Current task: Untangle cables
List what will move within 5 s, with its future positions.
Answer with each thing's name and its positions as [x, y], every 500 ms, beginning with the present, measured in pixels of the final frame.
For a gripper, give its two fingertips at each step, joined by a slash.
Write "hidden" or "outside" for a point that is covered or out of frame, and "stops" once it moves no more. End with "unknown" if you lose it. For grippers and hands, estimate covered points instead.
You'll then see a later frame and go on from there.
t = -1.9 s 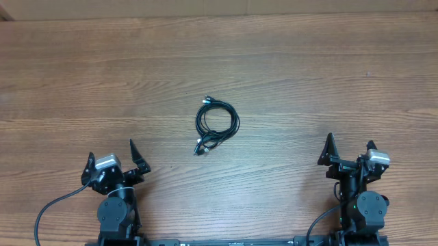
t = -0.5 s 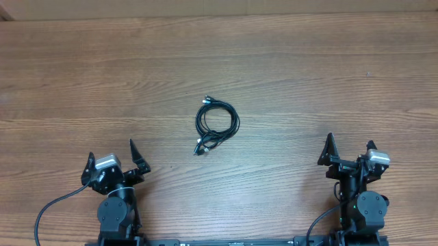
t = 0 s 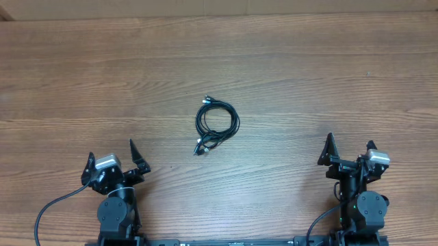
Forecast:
robot's left gripper: [94, 154]/[130, 141] [94, 154]/[130, 141] [94, 154]/[130, 141] [94, 154]/[130, 141] [94, 154]/[130, 141] [94, 154]/[130, 141] [94, 154]/[130, 141] [94, 154]/[130, 141] [94, 154]/[130, 141] [92, 153]/[128, 140] [118, 144]/[155, 144]

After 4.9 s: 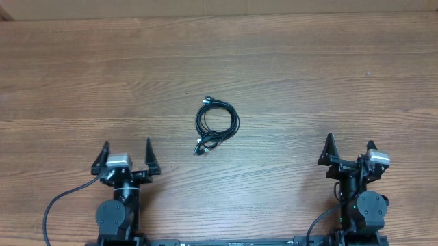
coiled black cable bundle: [216, 126] [216, 126] [216, 126] [216, 126] [216, 126] [216, 126] [208, 126] [200, 126] [197, 130] [193, 139] [193, 140]
robot's left gripper: [110, 143]/[148, 139] [107, 147]/[152, 155] [141, 130]/[176, 133] [164, 128]/[185, 120] [196, 113]/[199, 112] [205, 119]/[212, 119] [195, 118]/[205, 118] [185, 117]/[198, 118] [193, 133]/[207, 136] [190, 148]/[201, 151] [196, 137]/[199, 138]

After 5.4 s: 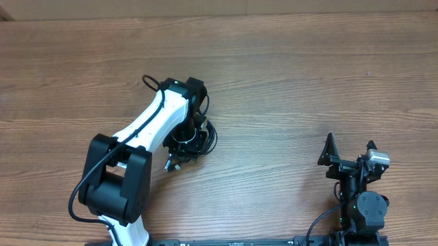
coiled black cable bundle: [193, 140] [193, 139] [194, 138] [195, 137] [198, 135] [199, 135] [209, 134] [218, 133] [215, 131] stops
robot's left gripper: [184, 160]/[194, 162] [186, 159]/[195, 161] [191, 154]/[191, 154] [195, 126]/[195, 126] [199, 113]/[199, 113] [207, 121]/[207, 121] [223, 119]/[223, 120] [219, 107]/[219, 107] [214, 105]/[214, 105] stops
robot's right gripper: [331, 135]/[367, 142] [331, 135]/[367, 142] [331, 135]/[367, 142] [331, 135]/[367, 142] [331, 135]/[367, 142] [331, 135]/[367, 142] [331, 135]/[367, 142] [296, 148]/[322, 145] [275, 123]/[288, 130] [230, 133]/[237, 142] [225, 118]/[232, 126]

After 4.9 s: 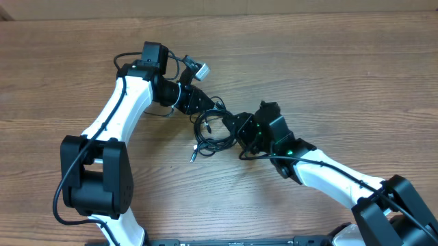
robot's left gripper: [213, 105]/[213, 105] [213, 104]/[213, 104] [213, 104]/[213, 104] [213, 100]/[213, 100] [208, 99]/[208, 99] [215, 110]/[215, 110] [212, 114]/[213, 114] [212, 114]/[213, 113] stops
robot's right gripper: [225, 121]/[232, 129] [218, 114]/[224, 121] [217, 115]/[220, 120] [217, 123]/[217, 123] [214, 120]/[214, 120] [215, 110]/[215, 110] [214, 103]/[221, 113] [224, 113]/[233, 121] [233, 130]/[247, 135] [217, 136]/[230, 133] [216, 131]/[226, 128]

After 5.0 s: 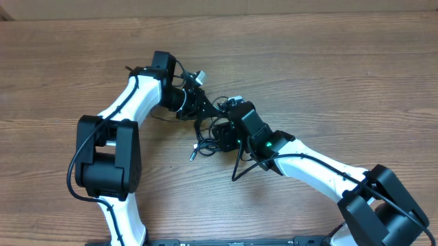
coiled black cable bundle: [215, 132] [215, 132] [215, 132] [215, 132] [223, 134] [242, 138] [252, 141] stops
robot's left gripper: [216, 114]/[217, 113] [219, 114]/[220, 114] [220, 114]/[221, 113] [218, 115]/[223, 112] [201, 114]/[216, 109] [201, 115]/[213, 112] [238, 128]/[244, 134] [254, 134]/[258, 139] [250, 129]/[250, 129] [231, 118]/[232, 118] [231, 118]/[232, 118]
robot's right gripper: [215, 131]/[226, 128] [217, 132]/[223, 131] [217, 129]/[222, 128] [219, 128]/[219, 128] [237, 133]/[237, 133] [265, 136]/[265, 136] [265, 135]/[265, 135] [264, 135]/[264, 135] [267, 138]/[267, 138] [293, 148]/[293, 148] [312, 138]/[312, 138]

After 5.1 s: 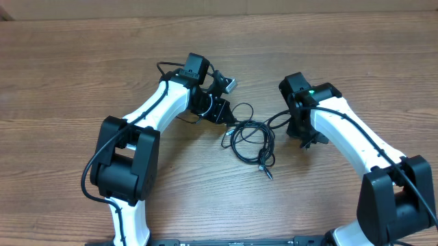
coiled black cable bundle: [252, 142] [252, 142] [252, 142] [244, 141] [229, 136] [224, 133] [222, 130] [213, 125] [209, 123] [211, 123] [213, 124]
robot's left gripper: [231, 118]/[232, 118] [225, 119]/[230, 120] [222, 126]/[226, 127] [213, 124]/[218, 126] [201, 122]/[209, 124] [200, 123]/[209, 124] [198, 123]/[215, 127] [162, 115]/[192, 116] [182, 114]/[200, 112] [181, 120]/[197, 120] [179, 130]/[199, 129]
robot's right gripper: [311, 136]/[311, 136] [307, 133]/[307, 133] [291, 132]/[310, 138] [256, 148]/[274, 156] [232, 137]/[234, 138] [229, 135]/[245, 142] [228, 131]/[244, 139] [214, 127]/[232, 135] [208, 125]/[233, 134] stops

